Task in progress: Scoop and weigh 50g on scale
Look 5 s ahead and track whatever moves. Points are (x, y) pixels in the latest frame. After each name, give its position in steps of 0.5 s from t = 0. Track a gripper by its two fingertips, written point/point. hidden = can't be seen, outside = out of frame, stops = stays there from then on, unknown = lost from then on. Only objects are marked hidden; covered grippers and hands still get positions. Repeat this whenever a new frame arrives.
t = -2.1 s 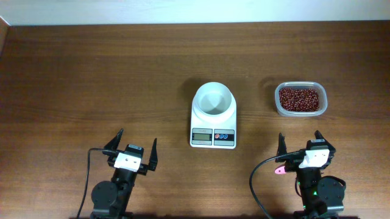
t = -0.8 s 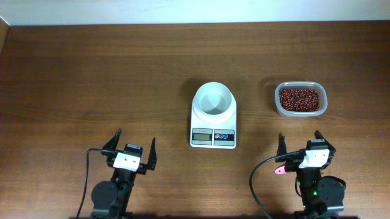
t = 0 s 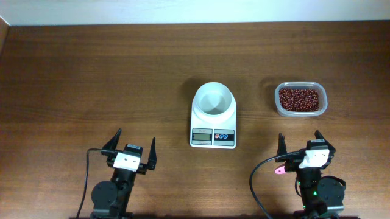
pink measuring scoop: (301, 166) (301, 166) (301, 166) (301, 166) (301, 166) (301, 166) (300, 165) (271, 155) (230, 142) (218, 137) (194, 143)
robot's left gripper: (121, 129)/(153, 138) (118, 128)/(151, 135) (90, 128)/(134, 130) (91, 103)/(135, 112) (100, 108)/(140, 118) (120, 114)/(156, 130) (120, 115)/(156, 131) (120, 115)/(156, 131) (124, 117)/(159, 133) (165, 125)/(184, 125) (176, 127)/(184, 132)
robot's right gripper: (281, 134)/(315, 132) (281, 134)/(315, 132) (281, 134)/(314, 132) (288, 133)/(323, 132) (269, 138)/(282, 138) (277, 147)/(292, 159) (280, 158)/(296, 178) (276, 164)/(278, 165) (233, 154)/(234, 154) (222, 150)/(222, 150) (193, 154)/(193, 154)

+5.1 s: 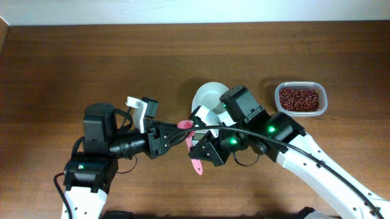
pink measuring scoop: (191, 144) (190, 142) (181, 130) (172, 118) (173, 119) (175, 122) (176, 123) (177, 123) (177, 124) (178, 124) (208, 121)
robot's left gripper: (177, 127)/(184, 132) (177, 127)/(181, 129) (175, 120)/(175, 120) (159, 118)/(160, 117) (160, 125)/(160, 124) (164, 126)/(164, 126) (166, 127)/(166, 127) (166, 127)/(166, 127) (169, 128)/(169, 128) (167, 128)/(167, 127) (160, 146)/(169, 118)
robot's right gripper: (191, 155)/(192, 155) (190, 153)/(190, 152) (180, 160)/(195, 141) (197, 118)/(220, 105) (171, 125)/(180, 117) (176, 124)/(181, 120) (177, 124)/(180, 122) (177, 125)/(180, 122) (177, 126)/(181, 124) (178, 127)/(181, 124) (182, 125)/(183, 125)

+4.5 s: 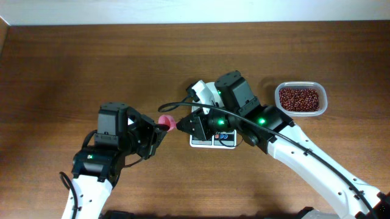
pink measuring scoop: (179, 124) (210, 121) (242, 123) (269, 124) (285, 119) (298, 120) (313, 118) (320, 112) hidden hidden (324, 101)
robot's left gripper: (167, 128)/(167, 127) (158, 146)/(168, 118) (145, 147)/(161, 124) (154, 133)/(179, 138) (162, 129)/(184, 152) (161, 127)/(182, 152) (199, 133)/(219, 151) (220, 130)/(233, 136) (214, 128)/(240, 141) stops
robot's right gripper: (178, 126)/(181, 125) (186, 127)/(186, 127) (243, 129)/(244, 129) (261, 127)/(261, 127) (300, 123)/(300, 123) (301, 126)/(301, 126) (310, 120)/(310, 120) (310, 116)/(310, 116) (317, 102)/(317, 102) (310, 102)/(310, 102) (323, 102)/(323, 102)

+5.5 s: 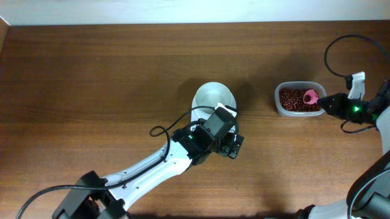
pink measuring scoop: (321, 100) (318, 99) (311, 97) (295, 98) (275, 100) stops
robot's left gripper: (214, 128)/(240, 141) (214, 128)/(240, 141) (213, 128)/(240, 141) (211, 130)/(238, 143) (219, 142)/(219, 142) (219, 135)/(219, 135) (219, 133)/(219, 133) (217, 132)/(217, 132) (219, 135)/(219, 135) (211, 137)/(214, 137) (168, 122)/(187, 147)
robot's right gripper: (319, 101)/(319, 101) (311, 100)/(311, 101) (314, 98)/(314, 98) (289, 99)/(289, 99) (279, 101)/(279, 101) stops

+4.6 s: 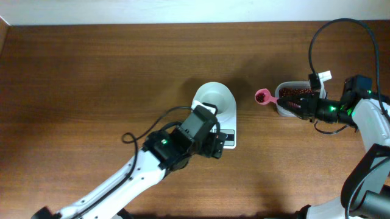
pink measuring scoop: (275, 100) (275, 101) (259, 98) (242, 96) (229, 102) (229, 101) (228, 98) (229, 96) (242, 96) (271, 100) (300, 104)
robot's left gripper: (197, 131)/(222, 138) (171, 123)/(189, 149) (162, 117)/(180, 144) (161, 118)/(179, 144) (161, 117)/(179, 144) (161, 124)/(178, 152) (152, 121)/(171, 147) stops
robot's right gripper: (279, 101)/(279, 102) (279, 102)/(279, 102) (279, 103)/(279, 103) (246, 96)/(246, 96) (230, 101)/(230, 101) (230, 101)/(230, 101) (225, 101)/(226, 101) (225, 97)/(225, 97) (256, 95)/(256, 95) (305, 106)/(305, 106) (307, 105)/(308, 105)

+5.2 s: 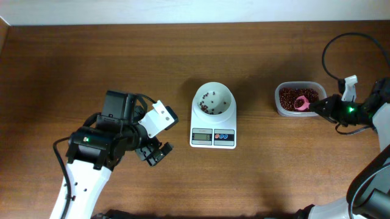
pink measuring scoop: (311, 106) (281, 99) (251, 93) (232, 94) (256, 91) (298, 90) (305, 96) (313, 103) (301, 103) (278, 100) (254, 97)
robot's right gripper: (311, 106)/(311, 106) (310, 98)/(310, 98) (261, 93)/(261, 93) (226, 97)/(226, 97) (226, 95)/(227, 95) (314, 97)/(314, 97) (306, 107)/(306, 107) (313, 108)/(313, 108) (316, 104)/(316, 104) (298, 99)/(298, 99) (259, 98)/(259, 98)

